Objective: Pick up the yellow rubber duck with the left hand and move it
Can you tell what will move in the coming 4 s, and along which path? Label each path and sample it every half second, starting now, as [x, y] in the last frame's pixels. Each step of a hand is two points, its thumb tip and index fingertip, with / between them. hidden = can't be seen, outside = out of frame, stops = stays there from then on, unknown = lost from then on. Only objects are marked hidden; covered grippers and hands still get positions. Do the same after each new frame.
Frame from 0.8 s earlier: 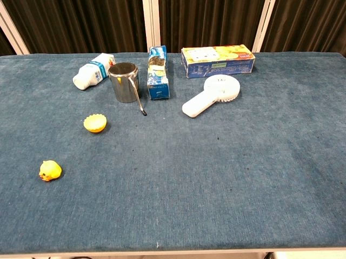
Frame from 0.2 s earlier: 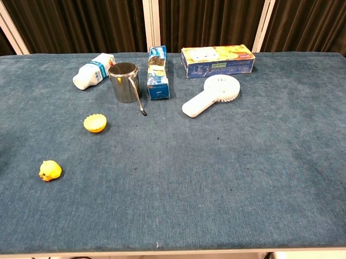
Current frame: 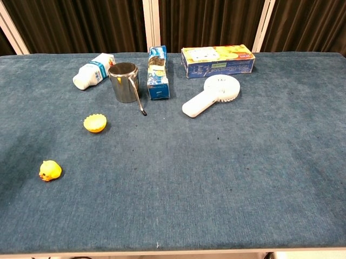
yellow rubber duck: [50, 170] [50, 170] [50, 170] [52, 170] [63, 142] [86, 117] [96, 116] [95, 120] [95, 121]
left robot hand: outside [20, 179]/[44, 142] [33, 183]/[50, 155] [42, 178]/[54, 159] [56, 148]/[64, 133] [81, 122]/[87, 109] [91, 119]/[96, 108] [74, 114]/[82, 99] [52, 105]/[64, 83]

